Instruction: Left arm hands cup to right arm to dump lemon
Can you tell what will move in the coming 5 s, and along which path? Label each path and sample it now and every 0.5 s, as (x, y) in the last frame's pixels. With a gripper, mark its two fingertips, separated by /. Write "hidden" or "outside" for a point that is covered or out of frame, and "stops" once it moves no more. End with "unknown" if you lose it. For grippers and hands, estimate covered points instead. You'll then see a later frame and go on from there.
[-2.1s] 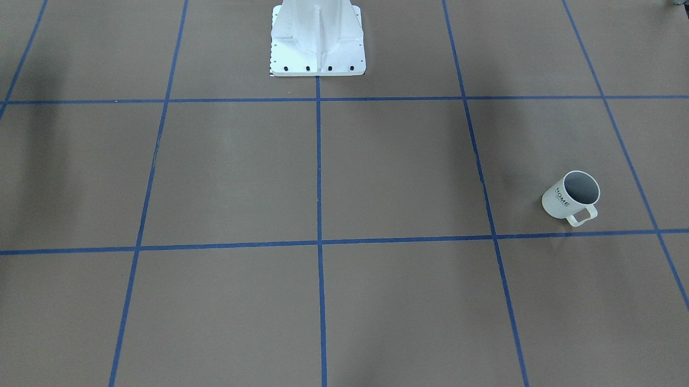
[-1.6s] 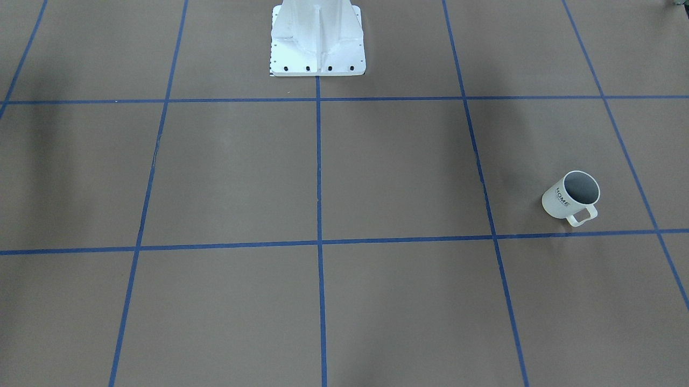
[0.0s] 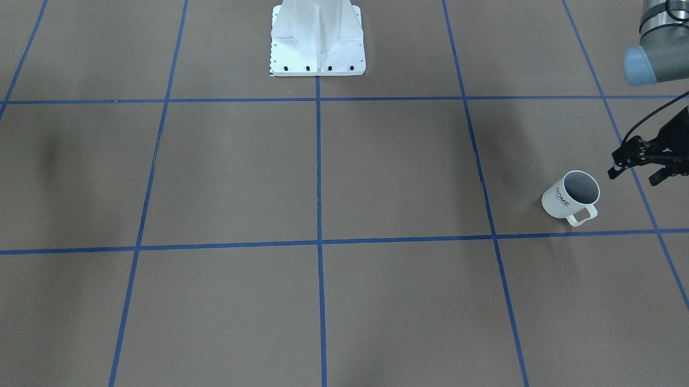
white HOME mug: (571, 198) (571, 198) (570, 197) (568, 195) (557, 200) (546, 205) (532, 211) (476, 218) (419, 225) (362, 232) (350, 229)
robot's left gripper: (652, 183)/(613, 176) (616, 190)/(579, 187) (606, 190)/(583, 188) (592, 189)/(591, 189) (591, 175)/(590, 175) (614, 185)/(613, 185) (564, 202)/(562, 202) (472, 216)/(470, 216) (409, 225)/(408, 225) (391, 223)/(389, 223) (378, 218)/(376, 219)
robot's right gripper: outside outside outside outside outside (61, 192)/(8, 228) (156, 205)/(107, 240) (262, 204)/(218, 234) (318, 201)/(277, 228) (329, 200)/(289, 224) (333, 196)/(294, 220)

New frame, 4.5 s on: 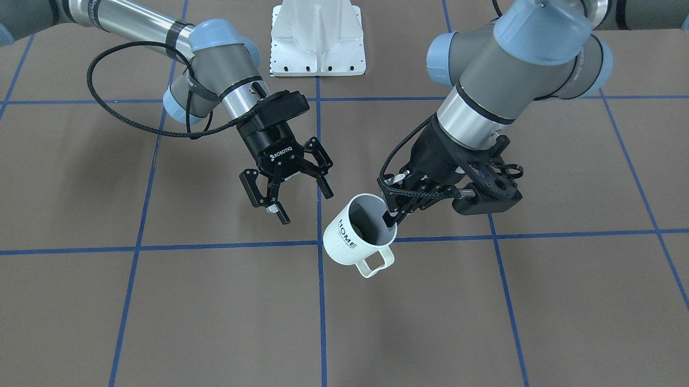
white HOME mug: (358, 232) (349, 228) (341, 224) (334, 220) (328, 215) (323, 211) (320, 207) (316, 203) (313, 200) (313, 200) (295, 201)
yellow lemon: (351, 235) (342, 231) (334, 226) (329, 222) (323, 217) (318, 212) (315, 209) (311, 205) (309, 203) (309, 203) (292, 204)
robot's left gripper: (389, 222)/(388, 222) (377, 218)/(376, 218) (369, 215)/(368, 215) (361, 210)/(360, 210) (356, 205)/(354, 205) (349, 200)/(348, 200) (344, 195)/(342, 195) (341, 191)/(340, 191) (341, 190)/(340, 190) (347, 189)/(333, 188) (373, 183)/(328, 180)

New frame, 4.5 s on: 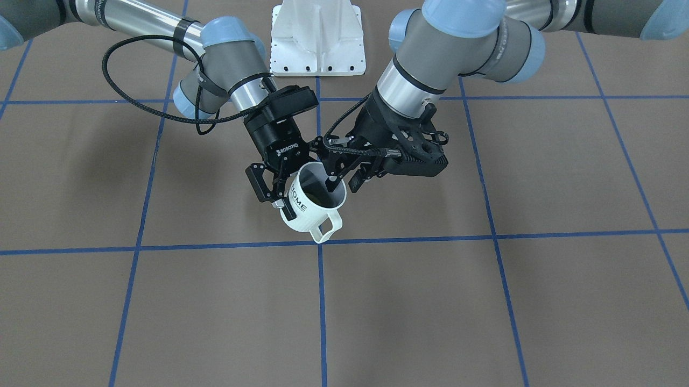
white HOME mug: (313, 200) (294, 201) (274, 202) (221, 197) (156, 189) (121, 185) hidden hidden hidden hidden hidden
yellow lemon: (309, 203) (290, 204) (272, 205) (221, 200) (159, 194) (126, 190) hidden hidden hidden hidden hidden
robot's left gripper: (349, 188)/(332, 188) (375, 184)/(330, 180) (465, 200)/(422, 195) (566, 210)/(521, 202) (676, 207)/(623, 194) outside/(640, 185) outside/(638, 183) outside/(637, 182) outside/(636, 179) stops
robot's right gripper: (333, 199)/(296, 219) (331, 199)/(294, 220) (311, 202)/(269, 222) (253, 204)/(201, 223) (185, 194)/(128, 214) (101, 160)/(46, 177) (19, 132)/outside outside outside outside outside

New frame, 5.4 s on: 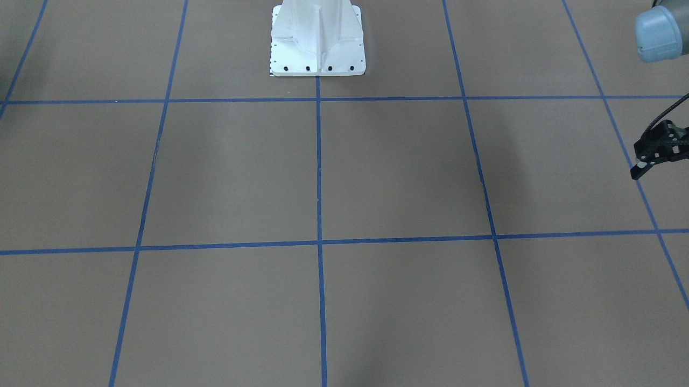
robot's left gripper: (688, 191)/(634, 177) (688, 191)/(634, 177) (688, 191)/(634, 177) (688, 191)/(634, 177) (688, 191)/(634, 177) (688, 191)/(634, 177) (688, 191)/(634, 177) (687, 190)/(633, 176) (674, 187)/(623, 171) (669, 187)/(618, 172) (646, 186)/(598, 175)
robot's right gripper: outside outside outside outside outside outside outside outside outside outside (69, 239)/(11, 268)

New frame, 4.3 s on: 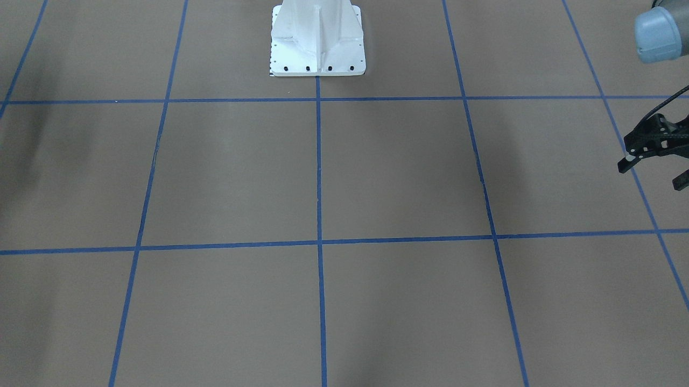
white HOME mug: hidden hidden hidden (208, 243) (264, 241) (300, 237) (312, 230) (325, 223) (327, 220) stops
robot's left gripper: (672, 187)/(621, 170) (660, 187)/(611, 173) (621, 186)/(575, 177) (548, 182)/(508, 178) (495, 185)/(454, 183) (443, 185)/(401, 186) (398, 189)/(354, 192) (381, 206)/(351, 209) (372, 208)/(353, 210) (367, 207)/(350, 208) (364, 206)/(349, 207)
robot's right gripper: outside (8, 222)/outside (140, 247)/(87, 273) (237, 244)/(188, 264) (295, 244)/(248, 259) (329, 250)/(283, 263) (342, 243)/(298, 254) (347, 230)/(303, 239) (349, 225)/(305, 233) stops

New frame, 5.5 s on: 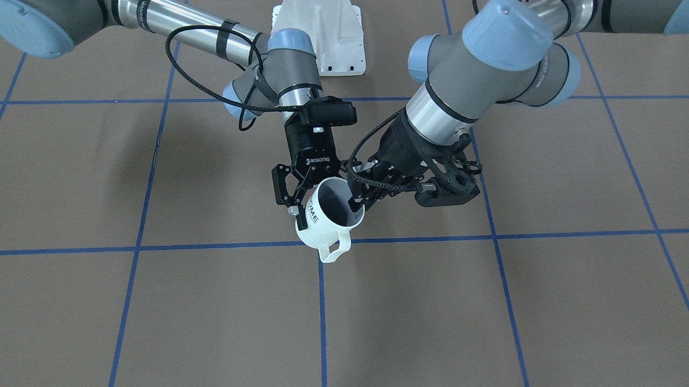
white HOME mug: (329, 217) (329, 218) (328, 218) (327, 218) (328, 218) (329, 219) (332, 220) (360, 221) (389, 221) (449, 211) (518, 199)
robot's left gripper: (361, 206)/(352, 207) (358, 207)/(356, 208) (357, 208)/(355, 208) (356, 208)/(354, 208) (356, 208)/(354, 209) (357, 209)/(355, 209) (359, 210)/(358, 210) (365, 211)/(363, 211) (405, 211)/(403, 211) (491, 211)/(489, 211) (555, 196)/(553, 196)
robot's right gripper: (351, 222)/(307, 231) (351, 219)/(303, 228) (344, 217)/(295, 226) (349, 189)/(304, 197) (336, 162)/(292, 170) (316, 131)/(268, 141) (289, 153)/(240, 166) (235, 211)/(181, 224) (169, 227)/(113, 237) (103, 226)/(40, 237) (40, 214)/outside

